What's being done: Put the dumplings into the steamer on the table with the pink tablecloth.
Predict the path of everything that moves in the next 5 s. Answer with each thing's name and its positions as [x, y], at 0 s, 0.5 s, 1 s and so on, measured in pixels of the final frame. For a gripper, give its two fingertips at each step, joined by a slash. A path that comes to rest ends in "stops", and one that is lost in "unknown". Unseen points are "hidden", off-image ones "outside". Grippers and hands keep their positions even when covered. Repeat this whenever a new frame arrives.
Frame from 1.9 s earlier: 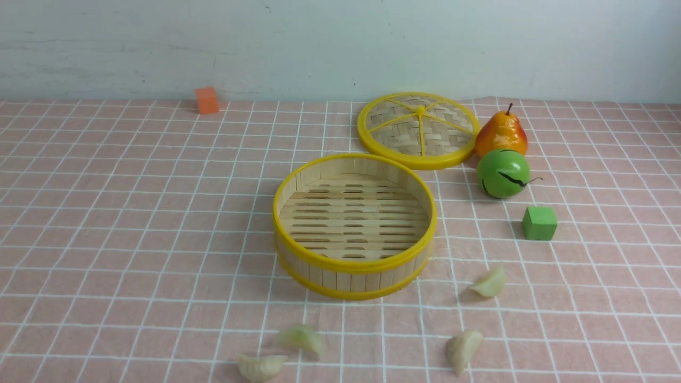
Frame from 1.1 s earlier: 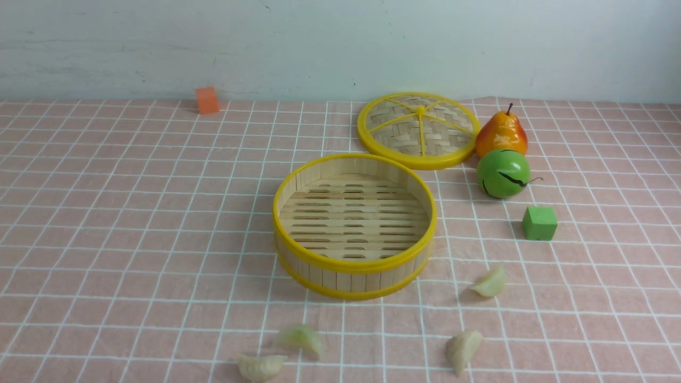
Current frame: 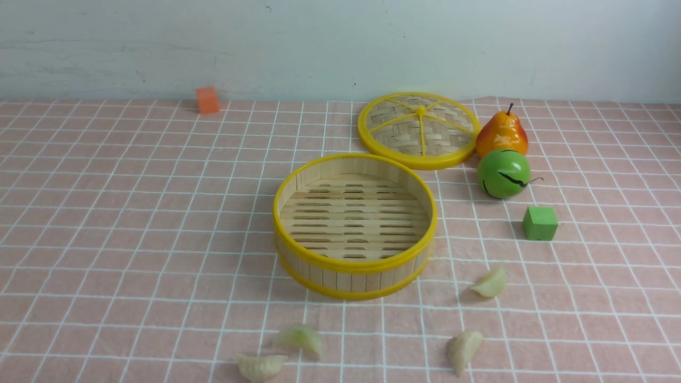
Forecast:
white pleated dumpling: [261, 367] [261, 367] [261, 367] [261, 367] [261, 367] [261, 367] hidden [284, 282] [355, 210] [363, 218] [365, 217]
robot's left gripper: outside outside outside/[64, 375] [73, 335]/[73, 335] outside [238, 351]/outside [267, 359]/outside [299, 242]/[311, 254] [366, 192]/[380, 196] [361, 210]/[389, 216] [325, 137]/[364, 159]
robot's right gripper: outside outside outside outside [583, 382]/[583, 381] outside outside outside outside outside outside

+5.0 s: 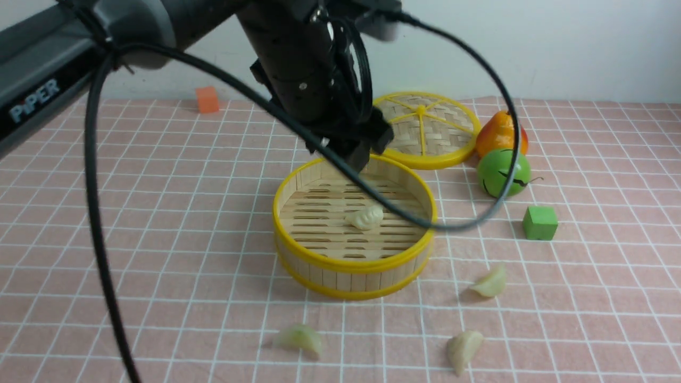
pale green dumpling: [300, 339] [300, 339] [303, 294] [318, 220] [330, 207] [326, 221] [328, 219] [330, 218] hidden hidden hidden
cream dumpling: [464, 350] [464, 350] [464, 350] [464, 350] [464, 350] [463, 350] [460, 350] [456, 350] [432, 325] [394, 285] [356, 244]
robot's left gripper: [325, 137]/[364, 159] [294, 303]/[309, 342] [294, 330]/[299, 347] [316, 207]/[330, 220] [322, 207]/[338, 212] [309, 205]/[342, 214] [243, 6]/[264, 9] [95, 188]/[95, 188] outside outside outside
robot's right gripper: outside outside outside outside outside outside/[672, 381] [517, 333]/[558, 314] [435, 360]/[476, 353] [437, 343]/[457, 341] [402, 233]/[421, 225] [340, 238]/[356, 231]

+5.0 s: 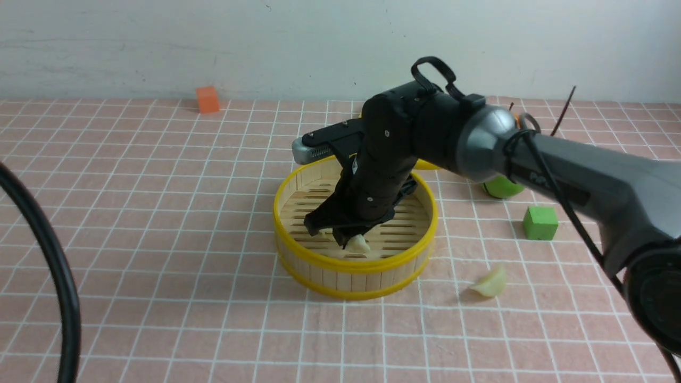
pale green dumpling: [490, 283] [490, 283] [490, 283] [491, 284] [483, 273] [426, 208] [405, 226] [415, 220] stops
robot's left gripper: outside outside outside outside outside [13, 283]/[16, 284] [5, 340]/[8, 342] outside outside stops
robot's right gripper: [340, 238]/[356, 231] [343, 237]/[377, 220] [460, 276]/[502, 252] [474, 272]/[518, 274] [485, 286]/[505, 284] [405, 191]/[424, 184] [388, 226]/[411, 218] [417, 149]/[441, 141] [499, 148]/[499, 148] [583, 178]/[584, 177] [585, 194]/[586, 193]

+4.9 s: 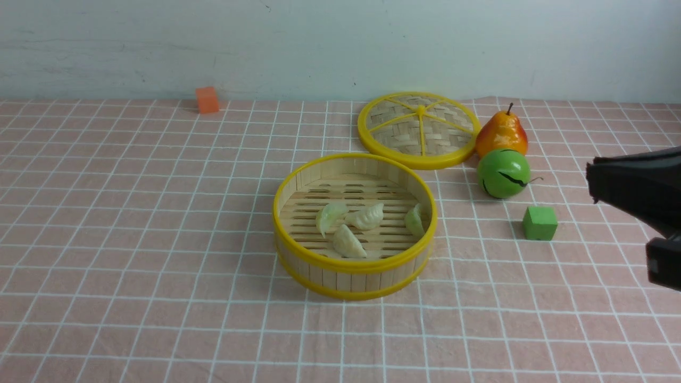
robot's right gripper: [588, 178]/[589, 177] outside outside outside outside outside outside stops

